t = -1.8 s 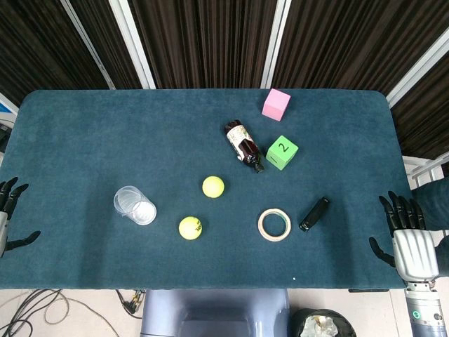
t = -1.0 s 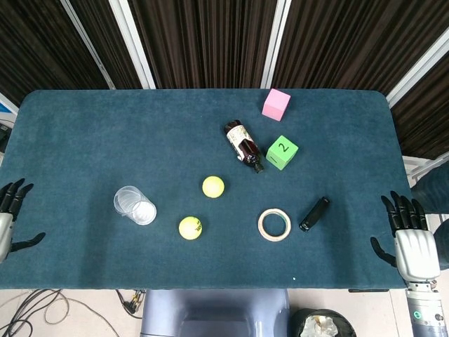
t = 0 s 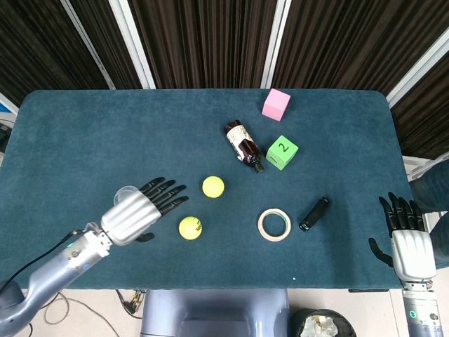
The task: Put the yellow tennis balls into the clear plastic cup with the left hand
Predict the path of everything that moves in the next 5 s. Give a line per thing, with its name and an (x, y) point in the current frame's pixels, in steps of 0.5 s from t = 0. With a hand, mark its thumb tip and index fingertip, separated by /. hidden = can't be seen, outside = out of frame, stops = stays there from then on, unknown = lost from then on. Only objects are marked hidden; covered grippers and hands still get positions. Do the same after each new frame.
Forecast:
yellow tennis ball with black print: (190, 227) (190, 227) (190, 227) (190, 227) (190, 227) (192, 220) (181, 198) (153, 186) (134, 190) (128, 197) (138, 206)
left robot hand: (154, 236)/(188, 198) (175, 246)/(210, 211) (175, 246)/(208, 216) (179, 244)/(208, 220) (185, 241)/(208, 221) (191, 233)/(209, 213) (182, 211)/(197, 189) (155, 200)/(168, 177) (136, 204)/(150, 180) (127, 209)/(142, 184) (130, 207)/(149, 177)
right robot hand: (370, 239)/(380, 197) (373, 237)/(383, 197) (377, 236)/(389, 195) stops

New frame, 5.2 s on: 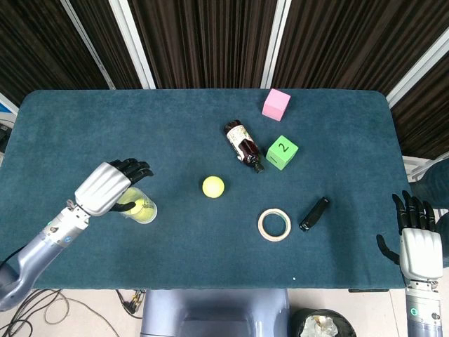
plain yellow tennis ball: (213, 187) (213, 187) (213, 187) (213, 187) (213, 187) (213, 188) (213, 190) (217, 180) (171, 174) (133, 184) (127, 193)
left robot hand: (135, 204)/(153, 173) (173, 192)/(194, 159) (203, 197)/(223, 166) (216, 205)/(238, 177) (215, 204)/(236, 178) (207, 202)/(227, 180) (207, 202)/(228, 180) (212, 192)/(231, 168) (168, 187)/(184, 161) (131, 198)/(146, 173) (124, 206)/(140, 181)
right robot hand: (378, 235)/(393, 194) (385, 233)/(401, 193) (390, 232)/(409, 191) (392, 231)/(413, 191) (394, 231)/(415, 190) (393, 231)/(414, 191) (393, 231)/(414, 191) (391, 231)/(412, 190) (388, 232)/(408, 192) (389, 231)/(408, 191) (391, 230)/(412, 190)

